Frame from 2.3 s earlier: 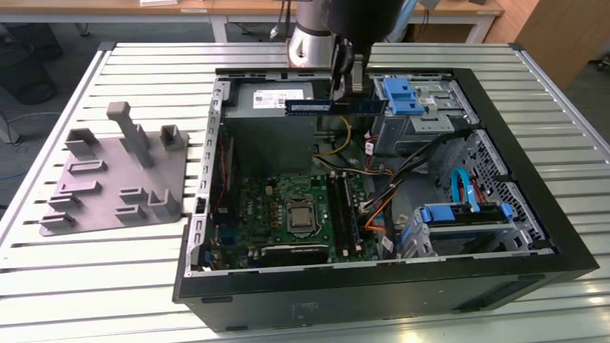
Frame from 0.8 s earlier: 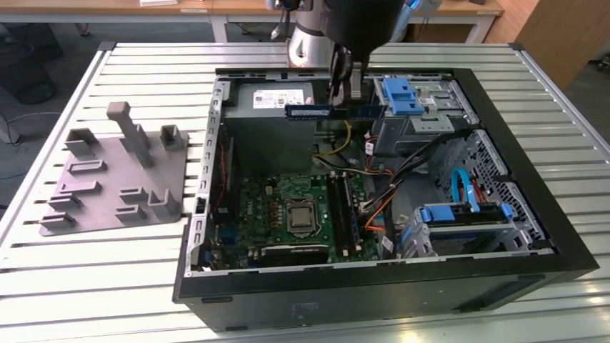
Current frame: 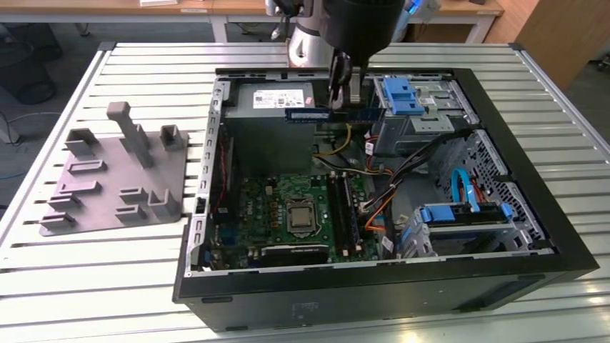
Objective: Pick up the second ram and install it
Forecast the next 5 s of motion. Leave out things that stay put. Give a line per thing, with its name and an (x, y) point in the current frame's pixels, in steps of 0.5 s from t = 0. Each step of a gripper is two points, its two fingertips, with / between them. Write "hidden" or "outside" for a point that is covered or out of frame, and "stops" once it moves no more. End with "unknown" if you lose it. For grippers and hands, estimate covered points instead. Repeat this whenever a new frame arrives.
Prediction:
blue RAM stick: (335, 115) (335, 118) (334, 122) (332, 128) (329, 136) (327, 144) (326, 148) (325, 153) (325, 157) (324, 161) (323, 165)
gripper: (335, 121)/(336, 123) (335, 123)/(335, 126) (335, 127)/(335, 129) (334, 132)/(334, 135) (332, 140)/(332, 142) (331, 149)/(331, 151) (329, 155)/(330, 157) (329, 159)/(329, 162) (328, 163)/(328, 165) (328, 166)/(328, 168) (328, 169)/(328, 171)

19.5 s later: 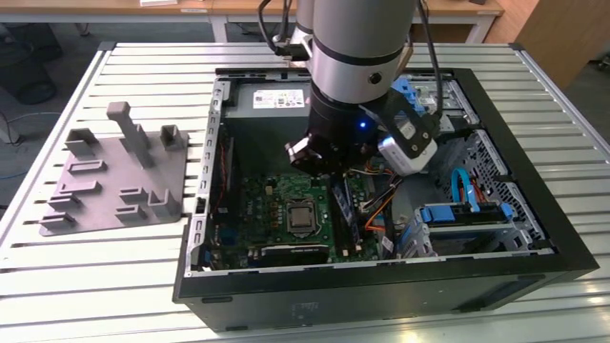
blue RAM stick: (332, 177) (330, 179) (329, 180) (329, 180) (329, 181) (330, 182) (330, 183) (330, 184) (330, 185) (330, 188) (330, 192)

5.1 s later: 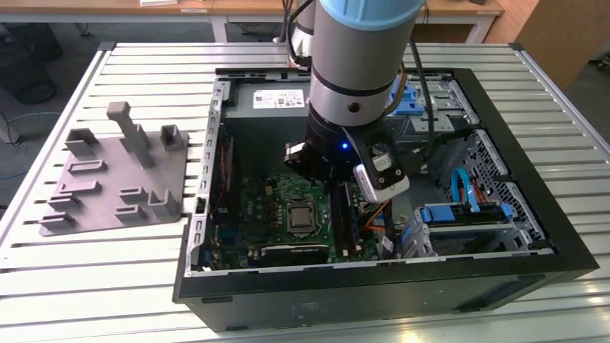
blue RAM stick: (330, 193) (331, 197) (331, 200) (333, 204) (336, 207) (338, 209) stops
gripper: (331, 193)/(329, 193) (332, 197)/(329, 197) (332, 200)/(330, 200) (333, 203)/(330, 203) (336, 206)/(333, 206) (337, 208)/(334, 208) stops

